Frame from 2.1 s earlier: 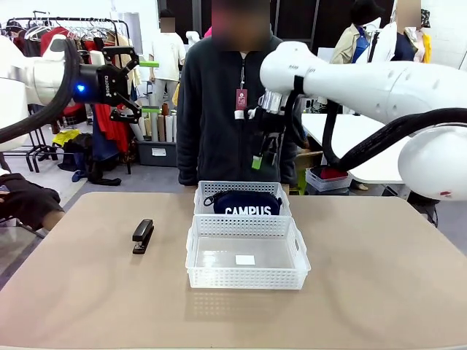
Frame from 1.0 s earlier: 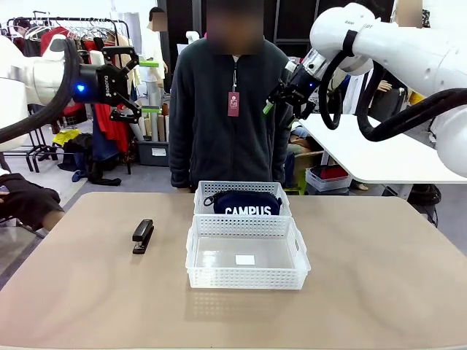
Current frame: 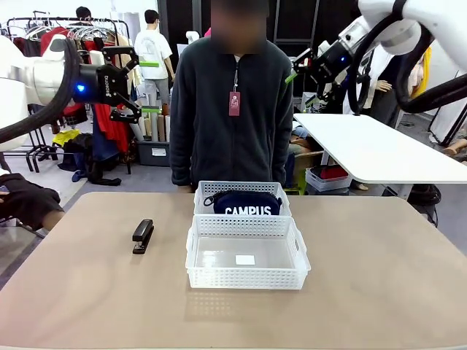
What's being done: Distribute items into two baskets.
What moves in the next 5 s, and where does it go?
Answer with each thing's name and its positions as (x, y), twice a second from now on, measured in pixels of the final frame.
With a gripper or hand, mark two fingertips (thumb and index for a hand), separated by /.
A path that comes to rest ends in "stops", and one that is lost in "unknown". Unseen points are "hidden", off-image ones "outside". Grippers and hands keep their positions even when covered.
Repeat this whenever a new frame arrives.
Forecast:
hand on the left: (190, 200)/(185, 208) (190, 200)/(185, 208) (190, 200)/(185, 208) (189, 200)/(184, 208) (188, 199)/(183, 207) (188, 197)/(183, 205) (171, 168)/(164, 175) (160, 172)/(151, 187) (160, 180)/(149, 201) (163, 180)/(153, 199) (165, 179)/(155, 198)
robot's right gripper: (306, 104)/(288, 82) (318, 95)/(306, 66) (321, 101)/(319, 68) (317, 110)/(315, 76) (322, 101)/(322, 65) (319, 106)/(319, 70) stops

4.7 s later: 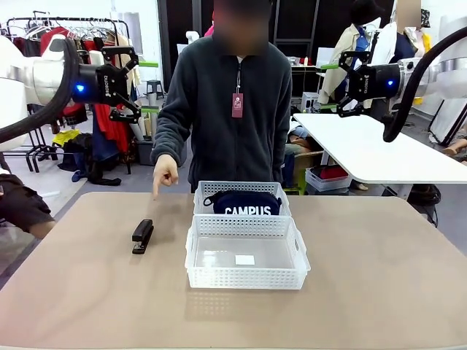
hand on the left: (165, 180)/(155, 199) (166, 178)/(155, 197) (167, 178)/(156, 197) (167, 178)/(156, 198) (165, 179)/(155, 199) (165, 180)/(154, 200) (164, 182)/(154, 201) (169, 182)/(160, 201) (171, 180)/(161, 199) (173, 180)/(162, 198) (182, 179)/(175, 192)
robot's left gripper: (159, 67)/(159, 107) (158, 84)/(151, 121) (154, 129)/(132, 150) (147, 167)/(117, 177) (149, 171)/(119, 180) (147, 174)/(116, 181) (146, 199)/(114, 200) (147, 212)/(115, 213) (150, 223)/(118, 224) (152, 233)/(124, 233) (144, 236)/(131, 236)

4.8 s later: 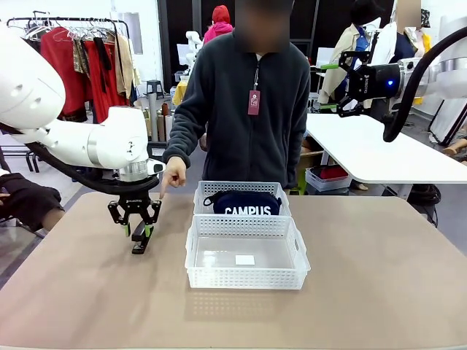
black stapler: (142, 236) (140, 234) (137, 225) (132, 192) (130, 156) (130, 129) (130, 108) stops
hand on the left: (172, 181)/(161, 198) (197, 176)/(198, 183) (214, 177)/(221, 177) (198, 195)/(196, 203) outside outside outside outside (215, 158)/(218, 168) (221, 183)/(219, 205) (221, 179)/(220, 201)
hand on the right: outside outside (286, 202)/(289, 209) (289, 203)/(292, 210) (290, 203)/(294, 211) (290, 203)/(294, 211) (291, 203)/(294, 210) (290, 198)/(295, 206) (287, 192)/(293, 199) outside outside
robot's left gripper: (147, 235)/(128, 235) (143, 236)/(133, 236) (142, 228)/(132, 228) (137, 193)/(126, 193) (135, 151)/(124, 151) (134, 113)/(122, 113) (136, 104)/(124, 104) stops

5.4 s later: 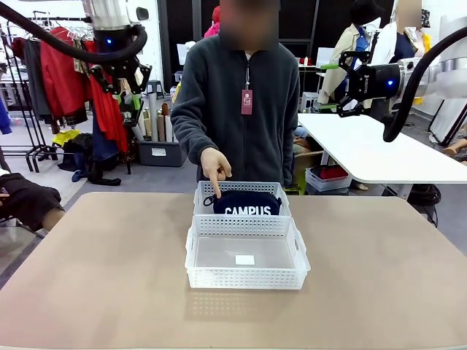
black stapler: (131, 112) (152, 124) (182, 131) (196, 133) (198, 135) (217, 162) (236, 192) (248, 216) (251, 226) (252, 233) (246, 243)
hand on the left: (221, 176)/(219, 198) (223, 176)/(220, 198) (223, 181)/(219, 202) (223, 183)/(218, 205) (223, 184)/(219, 205) (223, 185)/(219, 207) (223, 187)/(218, 208) (222, 187)/(216, 209) (221, 186)/(215, 209) (220, 186)/(213, 208) (216, 175)/(219, 183)
robot's left gripper: (137, 110)/(126, 110) (155, 124)/(146, 121) (181, 132)/(177, 129) (192, 134)/(190, 131) (193, 135)/(191, 132) (210, 160)/(209, 156) (233, 194)/(232, 189) (246, 220)/(244, 213) (246, 219)/(244, 213) (248, 233)/(247, 226) (241, 244)/(241, 237)

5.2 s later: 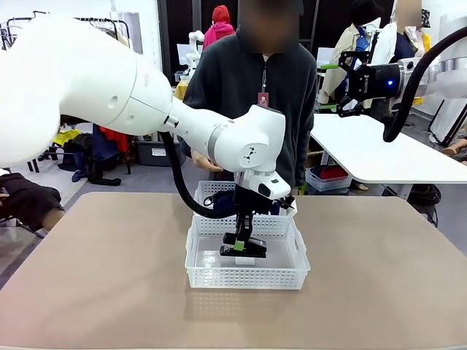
hand on the left: (214, 169)/(223, 170) (205, 185)/(198, 190) outside outside outside outside outside outside outside outside outside
robot's left gripper: (239, 248)/(239, 241) (240, 254)/(240, 247) (239, 254)/(239, 246) (239, 254)/(239, 236) (239, 252)/(239, 232) (240, 251)/(239, 231) (240, 251)/(239, 231) (240, 251)/(239, 231) (251, 240)/(245, 222) (264, 201)/(249, 193) (259, 183)/(242, 177)

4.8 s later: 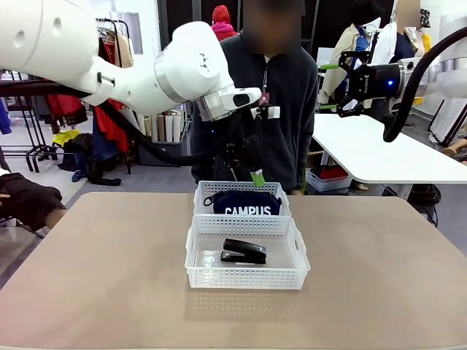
robot's left gripper: (261, 185)/(243, 180) (261, 185)/(244, 179) (259, 179)/(241, 179) (241, 113)/(222, 135) (198, 70)/(187, 108) (178, 64)/(169, 103) (169, 64)/(164, 103) (146, 58)/(147, 96) stops

